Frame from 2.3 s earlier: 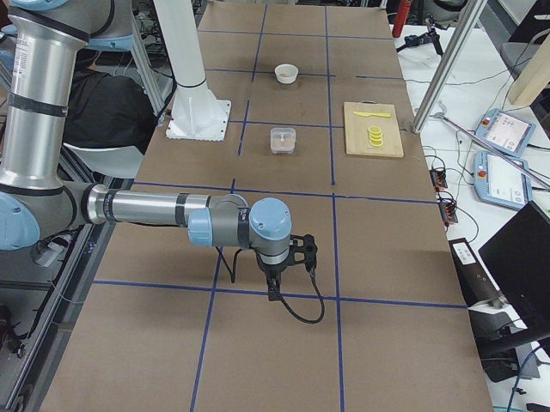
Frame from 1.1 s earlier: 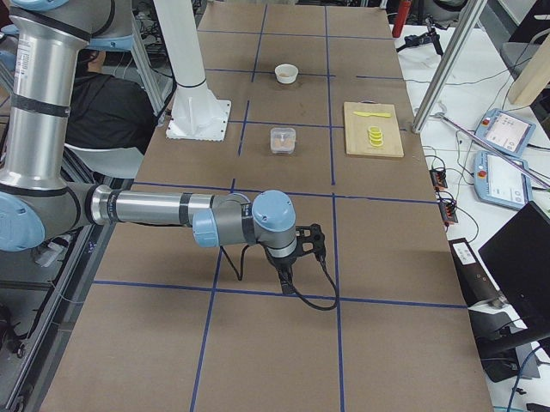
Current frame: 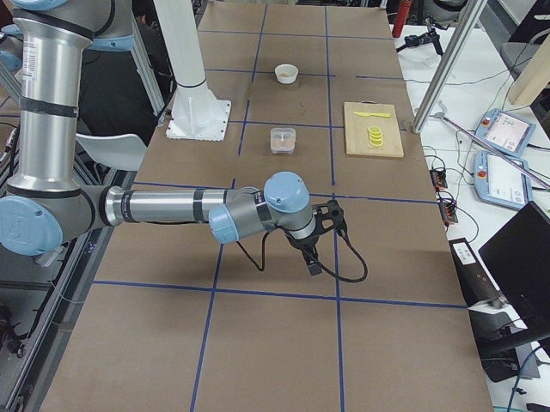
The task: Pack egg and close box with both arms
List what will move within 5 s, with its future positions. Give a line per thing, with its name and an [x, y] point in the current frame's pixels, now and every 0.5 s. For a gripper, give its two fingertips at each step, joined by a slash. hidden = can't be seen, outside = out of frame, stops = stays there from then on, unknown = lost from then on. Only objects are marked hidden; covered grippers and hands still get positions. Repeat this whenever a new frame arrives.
robot's left gripper: outside [327, 13]/[320, 19] [311, 36]/[306, 42] [299, 52]/[297, 58] [294, 61]/[292, 68] [290, 66]/[288, 73] [286, 69]/[284, 75] [286, 70]/[284, 76] [285, 71]/[283, 78] stops

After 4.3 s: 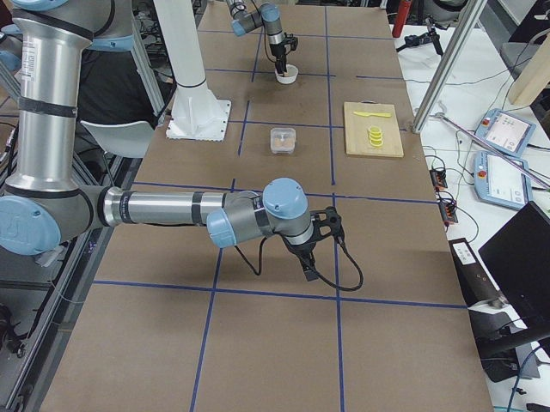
brown egg: [284, 75] [284, 74] [287, 72] [295, 65] [297, 74] [298, 85] [298, 97] [291, 112] [288, 120] [284, 122] [281, 123]
robot's left gripper: [284, 72]/[282, 78] [284, 74]/[282, 79] [284, 73]/[282, 78] [293, 64]/[292, 68] [305, 68]/[303, 71] [305, 81]/[301, 83] [299, 97]/[295, 99] [294, 112]/[290, 116] [291, 121]/[286, 125] [288, 122]/[283, 126] [284, 122]/[278, 126]

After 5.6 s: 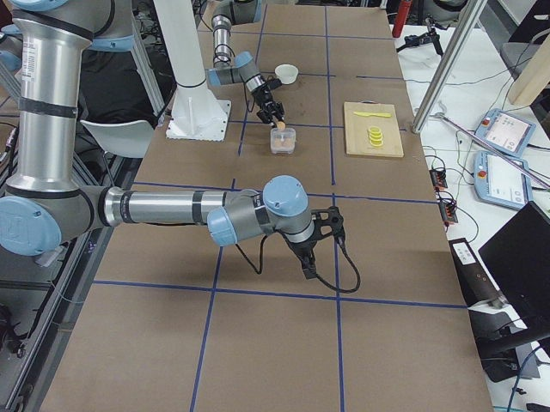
brown egg: [280, 125] [280, 127] [280, 130] [280, 132] [280, 135] [279, 137] [279, 137] [279, 137] [279, 137] hidden hidden
robot's left gripper: [285, 126]/[278, 130] [285, 129]/[278, 133] [285, 129]/[278, 134] [286, 128]/[277, 134] [287, 122]/[274, 129] [296, 110]/[281, 116] [312, 81]/[301, 90] [333, 41]/[325, 53] [339, 2]/[332, 14] outside outside
robot's right gripper: [307, 243]/[313, 272] [307, 243]/[313, 273] [307, 244]/[313, 273] [307, 243]/[313, 273] [308, 243]/[313, 272] [308, 242]/[314, 272] [309, 241]/[314, 271] [310, 238]/[315, 267] [312, 227]/[316, 257] [310, 191]/[311, 218] [301, 162]/[300, 185]

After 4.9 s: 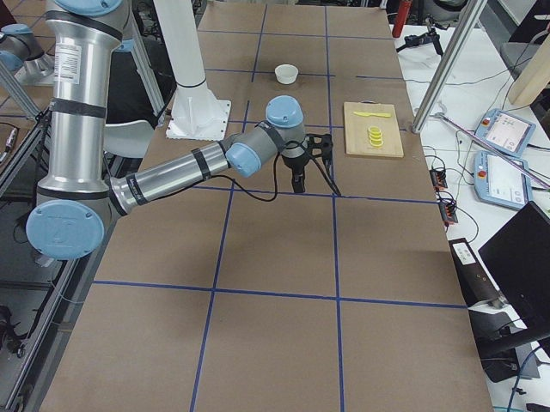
robot's right gripper: [303, 168]/[302, 192] [293, 155]/[291, 176] [285, 151]/[283, 166] [279, 147]/[278, 162] [277, 131]/[276, 145] [279, 119]/[278, 134] [290, 116]/[289, 133] [307, 130]/[309, 146] [311, 173]/[318, 193] [292, 229]/[295, 255] [278, 251]/[276, 279]

